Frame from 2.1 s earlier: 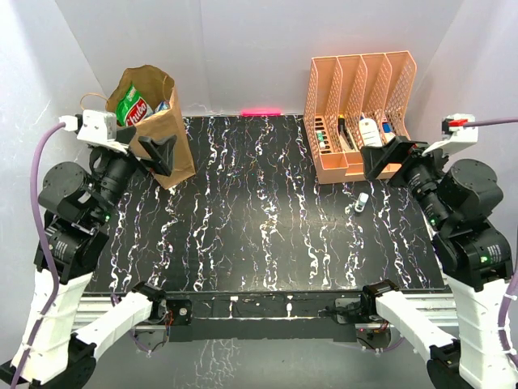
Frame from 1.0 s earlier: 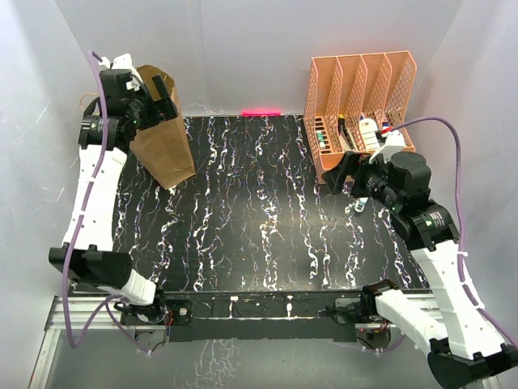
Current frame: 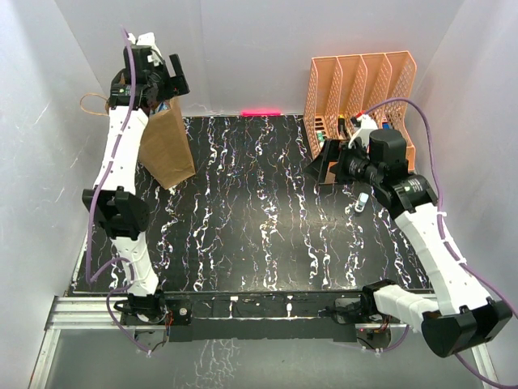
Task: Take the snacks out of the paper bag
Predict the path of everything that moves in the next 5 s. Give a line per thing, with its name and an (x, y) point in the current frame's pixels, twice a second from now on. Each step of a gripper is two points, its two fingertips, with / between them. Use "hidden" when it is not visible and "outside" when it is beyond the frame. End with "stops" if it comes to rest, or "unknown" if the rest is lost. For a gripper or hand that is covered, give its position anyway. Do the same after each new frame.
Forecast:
brown paper bag: (155, 127) (155, 127) (155, 127) (155, 127) (156, 154) (158, 184) (168, 193) (177, 190) stops
blue Burts crisps bag: (161, 109) hidden (161, 109) hidden hidden hidden hidden hidden (185, 180) stops
robot's left gripper: (161, 92)/(185, 85) (167, 103)/(178, 100) (154, 96)/(170, 92) (174, 104)/(175, 104) (161, 123)/(161, 123) (164, 170)/(164, 170) (183, 179)/(183, 179) (173, 143)/(200, 143) (96, 181)/(122, 162) (124, 169)/(142, 155) (101, 184)/(121, 168)
robot's right gripper: (305, 169)/(329, 168) (304, 170)/(331, 170) (297, 173)/(325, 170) (298, 171)/(327, 170) (298, 171)/(327, 170) (288, 194)/(311, 193) (261, 209)/(281, 209) (253, 200)/(275, 194) (254, 202)/(277, 193) (260, 205)/(282, 199) (262, 210)/(284, 205)

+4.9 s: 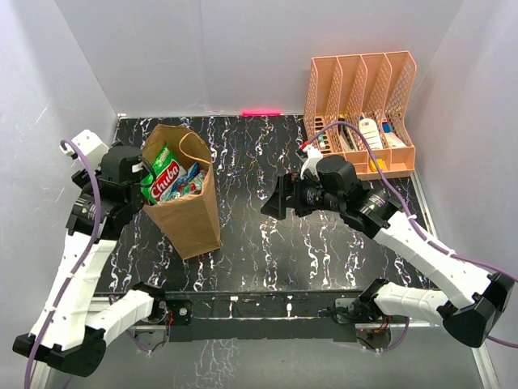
brown paper bag: (177, 190) (177, 190) (177, 190) (176, 190) (172, 185) (163, 178) (177, 195) (181, 204) stops
green Chuba chips bag: (163, 178) (163, 178) (163, 178) (163, 178) (164, 170) (162, 162) (177, 175) (199, 198) stops
blue Burts crisps bag: (185, 180) (185, 180) (185, 180) (185, 180) (182, 178) (172, 175) (186, 184) hidden hidden hidden hidden
teal candy packet: (186, 190) (186, 190) (186, 190) (186, 190) (183, 187) (167, 190) (177, 201) (202, 216) (203, 217) (202, 217) hidden
robot's left gripper: (105, 183)/(126, 165) (98, 177)/(112, 163) (101, 181)/(110, 169) (102, 158)/(102, 158) (109, 135)/(109, 135) (134, 116)/(134, 116) (153, 144)/(153, 144) (158, 156)/(158, 156) (156, 157)/(156, 157) (158, 150)/(158, 150) (154, 151)/(154, 151)
robot's right gripper: (262, 209)/(284, 203) (263, 213)/(285, 208) (263, 213)/(285, 208) (255, 213)/(277, 209) (224, 191)/(247, 192) (190, 198)/(213, 202) (222, 231)/(244, 229) (247, 227)/(270, 214) (240, 218)/(247, 188) (218, 210)/(217, 196) (207, 213)/(204, 194)

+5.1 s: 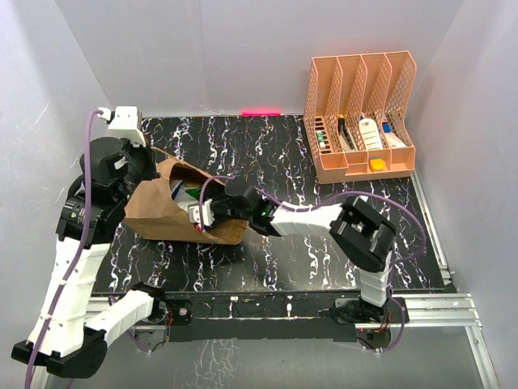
brown paper bag: (182, 204) (177, 220) (170, 229) stops
green Chuba chips bag: (197, 199) (180, 215) (172, 224) (175, 220) (188, 221) (233, 209) (275, 185) (282, 166) (291, 174) (299, 189) (306, 202)
teal candy packet: hidden (181, 240) (175, 251) (178, 250) stops
robot's left gripper: (153, 152)/(153, 152) (149, 177)/(149, 177) (152, 188)/(152, 188) (153, 182)/(153, 182) (148, 176)/(148, 176) (143, 176)/(143, 176) (138, 178)/(138, 178) (141, 176)/(141, 176) (143, 176)/(143, 176) (154, 184)/(154, 184) (150, 193)/(150, 193)
robot's right gripper: (200, 207)/(198, 192) (173, 212)/(173, 211) (179, 221)/(179, 220) (195, 217)/(195, 215) (208, 216)/(208, 214) (250, 217)/(250, 215) (301, 189)/(303, 189) (279, 158)/(280, 158) (305, 188)/(306, 188) (317, 213)/(319, 215) (323, 223)/(332, 231)

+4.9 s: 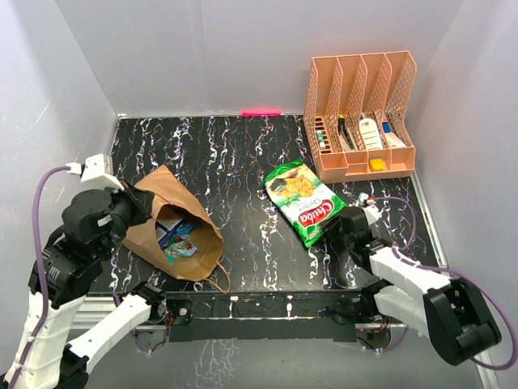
robot's left gripper: (152, 192)/(152, 192) (160, 197)/(160, 197) (160, 200)/(160, 200) (158, 204)/(158, 204) (149, 201)/(149, 201) (149, 202)/(149, 202) (149, 200)/(149, 200) (150, 196)/(150, 196) (151, 187)/(151, 187) (150, 187)/(150, 187) (145, 183)/(145, 183)
robot's right gripper: (323, 223)/(329, 230) (309, 209)/(330, 210) (245, 263)/(249, 236) (198, 269)/(196, 251) (184, 238)/(181, 226) (177, 230)/(173, 219) (182, 228)/(178, 216) (172, 224)/(169, 214) (153, 219)/(149, 207) (150, 210)/(150, 209) (177, 214)/(177, 213)

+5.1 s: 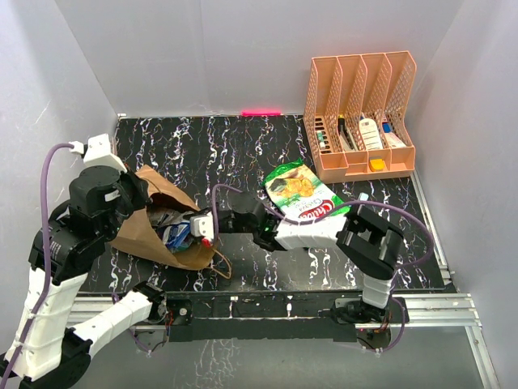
brown paper bag: (162, 222) (162, 223) (162, 224) (163, 225) (164, 229) stops
blue Burts crisps bag: (178, 235) (209, 219) (244, 187) (279, 156) (291, 170) (302, 187) stops
blue salt and vinegar crisps bag: (163, 221) (164, 222) (164, 223) (165, 224) (167, 228) stops
teal candy packet: hidden (175, 243) (179, 244) (183, 244) (185, 248) (187, 251) (187, 251) (188, 252) (188, 252) hidden hidden
robot's right gripper: (183, 218)/(183, 217) (227, 218)/(227, 218) (287, 201)/(287, 201) (280, 156)/(280, 156) (302, 185)/(302, 186) (310, 199)/(313, 207) (294, 226)/(308, 232) (242, 272)/(241, 238) (193, 254)/(182, 234) (186, 235)/(177, 225) (175, 228)/(165, 219)

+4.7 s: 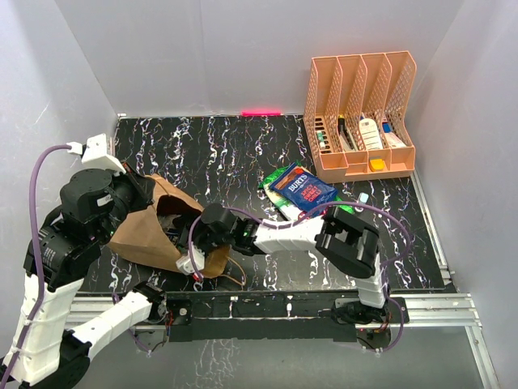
blue salt and vinegar crisps bag: (169, 229) (169, 229) (168, 229) (193, 247) (236, 278) (254, 211) (258, 162) (270, 153) (296, 169) (303, 188) (306, 192)
teal candy packet: hidden hidden (172, 242) (175, 244) (181, 246) (181, 246) (180, 249) (178, 252) stops
robot's left gripper: (153, 180)/(153, 180) (153, 182)/(153, 182) (149, 189)/(149, 189) (148, 190)/(148, 190) (146, 187)/(146, 187) (145, 187)/(145, 187) (142, 188)/(142, 188) (139, 189)/(139, 189) stops
robot's right gripper: (183, 232)/(173, 223) (163, 226)/(155, 218) (164, 222)/(164, 222) (178, 225)/(177, 225) (239, 241)/(239, 241) (268, 210)/(268, 210) (256, 154)/(256, 154) (269, 139)/(269, 139) (298, 160)/(299, 160) (315, 199)/(316, 200) (331, 214)/(343, 225)

